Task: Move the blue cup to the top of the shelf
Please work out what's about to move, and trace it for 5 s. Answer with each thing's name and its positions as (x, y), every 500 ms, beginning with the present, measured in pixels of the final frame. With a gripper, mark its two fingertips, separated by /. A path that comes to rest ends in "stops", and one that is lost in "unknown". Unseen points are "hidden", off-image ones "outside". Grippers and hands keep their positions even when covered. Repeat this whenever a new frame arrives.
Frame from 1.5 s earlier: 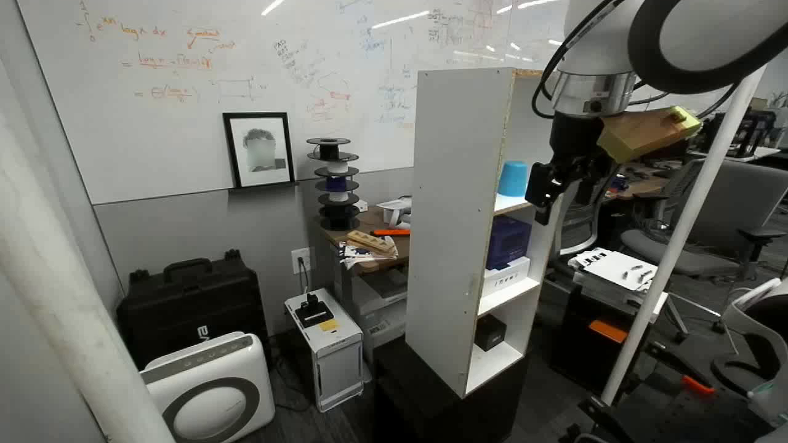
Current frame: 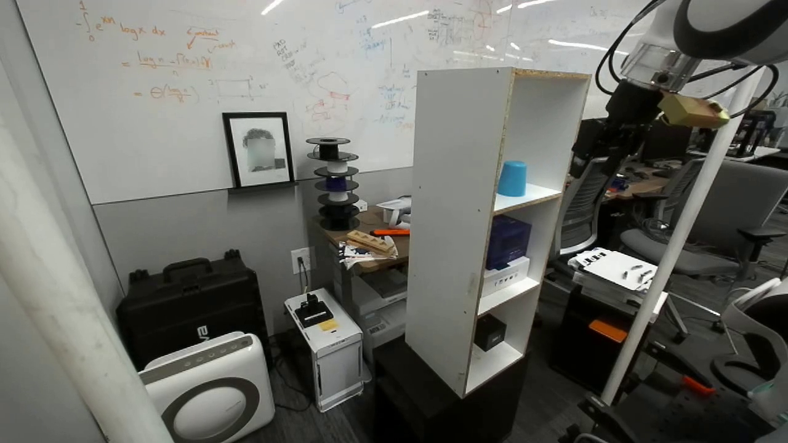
blue cup: (512, 178) (512, 178) (512, 178) (512, 178) (510, 178) (525, 165) (559, 138) (582, 121) hidden (619, 0) (537, 42)
gripper: (603, 175)/(575, 178) (590, 173)/(567, 172) (550, 169)/(526, 168) (533, 182)/(508, 181) (518, 178)/(498, 178) (530, 188)/(510, 189) (565, 171)/(544, 170) (608, 101)/(587, 93) outside (639, 3)/outside (544, 62)/(523, 45)

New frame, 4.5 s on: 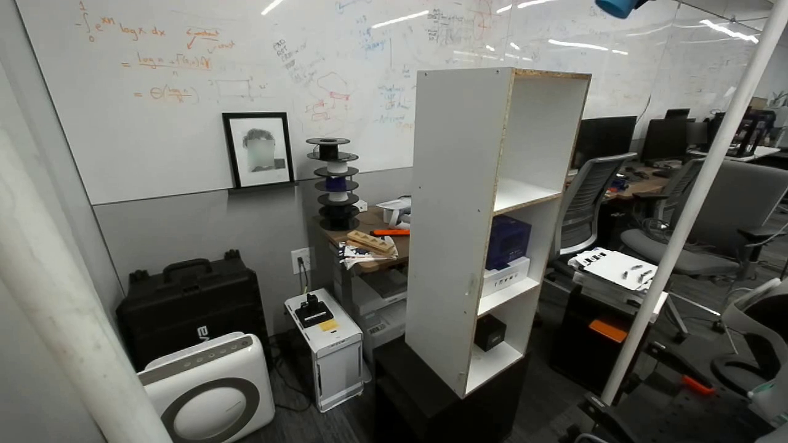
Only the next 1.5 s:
blue cup: (619, 0) (532, 45) (517, 49) (511, 49)
gripper: (632, 8)/outside (540, 63)/(519, 47) (534, 71)/(503, 55) (598, 68)/(564, 50)

